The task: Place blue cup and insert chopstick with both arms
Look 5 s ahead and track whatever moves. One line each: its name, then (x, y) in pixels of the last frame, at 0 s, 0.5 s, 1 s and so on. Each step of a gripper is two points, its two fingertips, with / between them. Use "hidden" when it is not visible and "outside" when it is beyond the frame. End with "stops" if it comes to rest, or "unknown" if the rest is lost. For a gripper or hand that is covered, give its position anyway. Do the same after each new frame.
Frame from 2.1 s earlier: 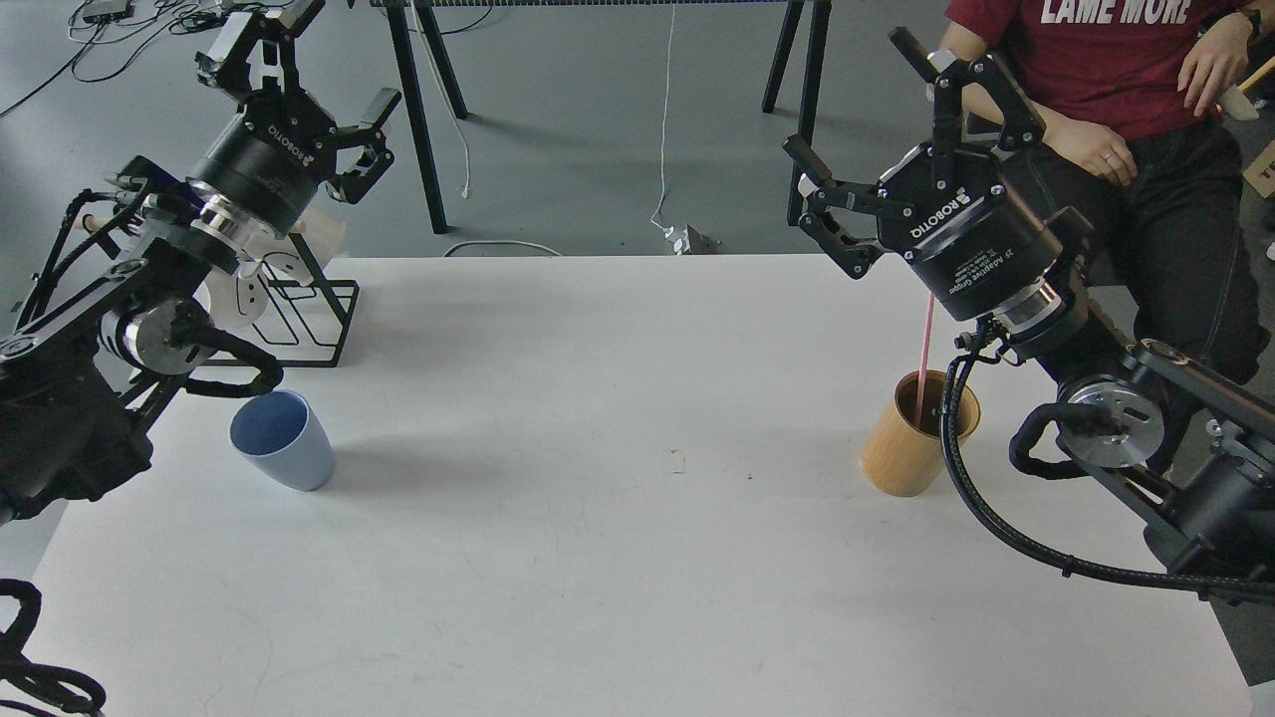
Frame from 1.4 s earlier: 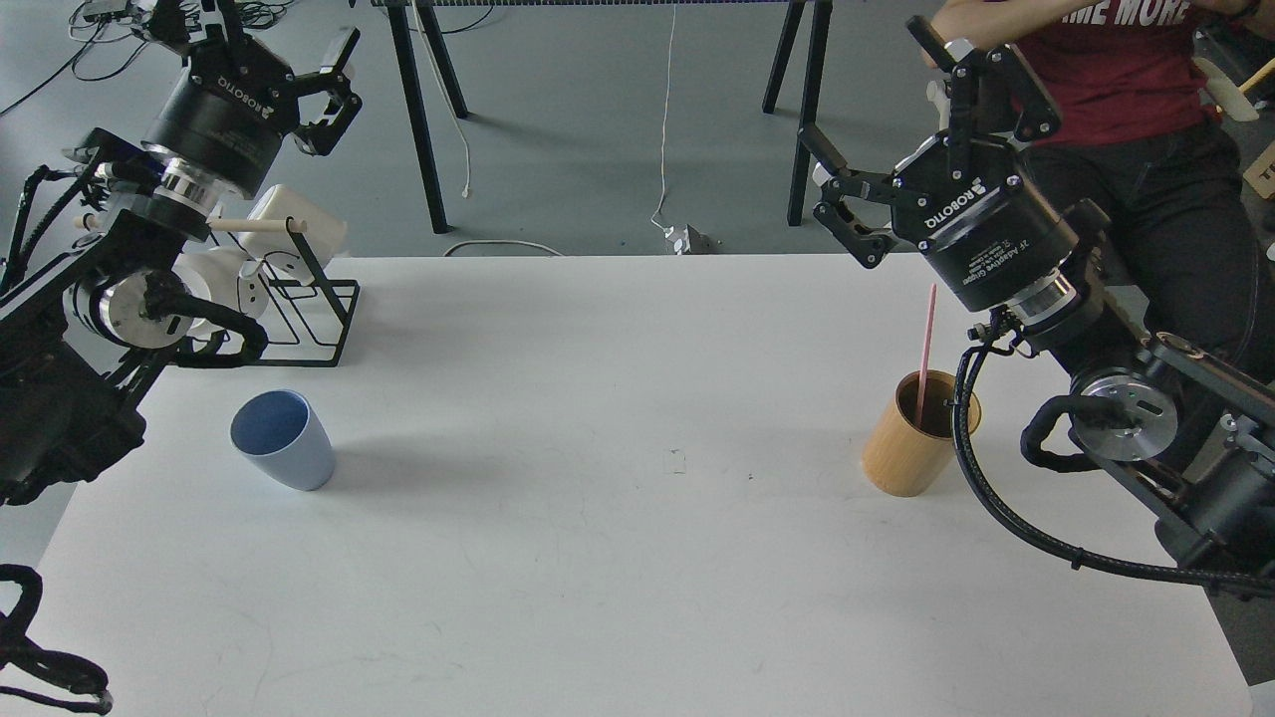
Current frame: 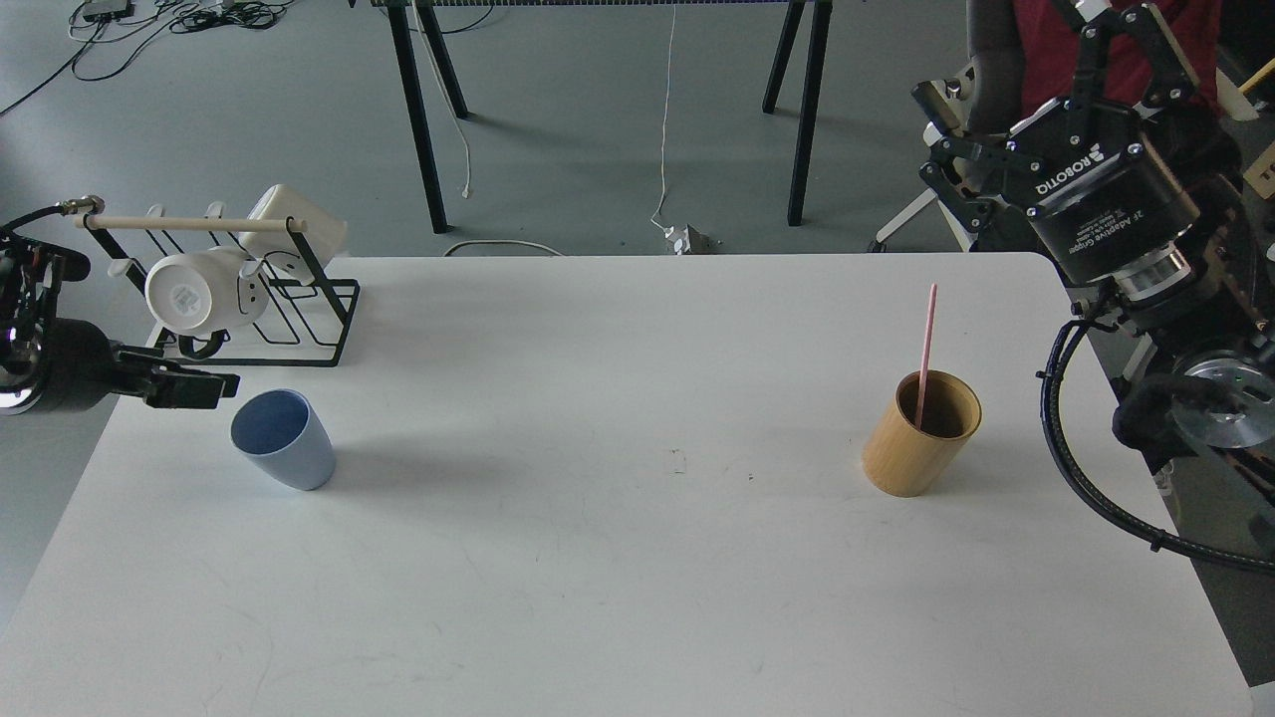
blue cup: (283, 440) (283, 440) (285, 440) (320, 410) (368, 369) (595, 349) (621, 415) (622, 422) stops
robot's left gripper: (222, 386)/(148, 360) (254, 417)/(185, 393) (274, 425)/(229, 411) (258, 407)/(255, 406) (318, 355)/(315, 354) (554, 294)/(551, 292) (602, 376)/(599, 373) (605, 397)/(601, 392) (608, 395)/(587, 374) (632, 332)/(576, 305) (560, 55)/(544, 121)
robot's right gripper: outside/(929, 77) outside/(932, 89) (1048, 4)/(936, 99) (1046, 12)/(936, 106) (1064, 11)/(954, 103) outside/(1079, 78) outside/(1105, 72) outside/(1105, 72) outside/(1102, 76) outside/(1094, 77) outside/(1086, 56)

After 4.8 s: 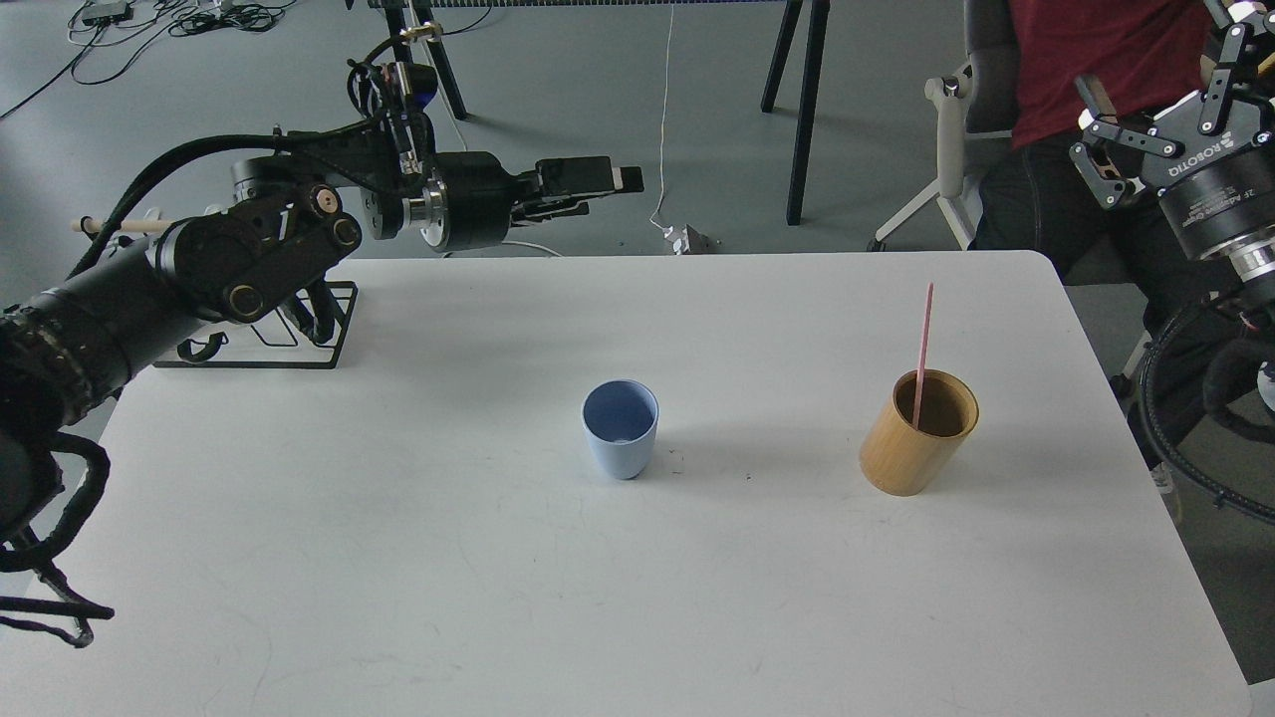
pink chopstick: (924, 378) (924, 378) (924, 378) (924, 378) (924, 378) (923, 375) (921, 372) (980, 300) (875, 228) (699, 269) (649, 300)
robot's left gripper: (615, 157)/(570, 190) outside/(467, 50) outside/(445, 62) (418, 5)/(455, 91) (416, 22)/(453, 106) (414, 23)/(451, 107) (409, 22)/(447, 105) (410, 23)/(448, 107) (411, 80)/(444, 158) (431, 98)/(463, 174) (426, 107)/(458, 182)
robot's right gripper: outside/(1095, 60) outside/(1096, 54) (1073, 134)/(1125, 134) (945, 305)/(999, 294) (888, 323)/(930, 317) (875, 316)/(891, 314) (887, 307)/(888, 307) (970, 228)/(970, 228) (944, 71)/(944, 71) (680, 183)/(680, 183) (617, 227)/(617, 226)

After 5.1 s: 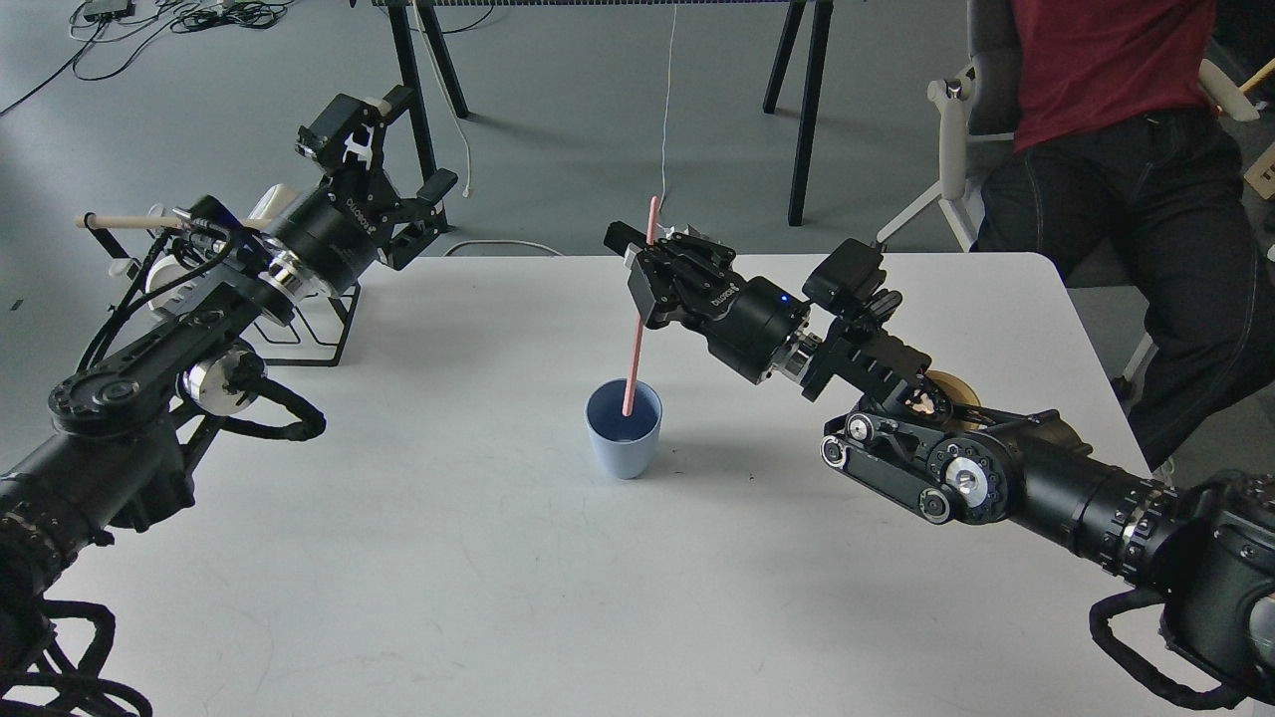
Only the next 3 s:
pink chopstick: (641, 305) (628, 321) (645, 342) (634, 369) stops
robot's left gripper: (427, 108)/(459, 183) (429, 107)/(461, 182) (429, 110)/(461, 185) (429, 113)/(462, 187) (409, 108)/(442, 183) (315, 57)/(366, 137) (299, 45)/(357, 126)
robot's right gripper: (614, 228)/(614, 228) (602, 245)/(602, 245) (615, 268)/(620, 266) (600, 275)/(650, 255) (707, 84)/(737, 116) outside/(905, 86) (921, 21)/(841, 116)

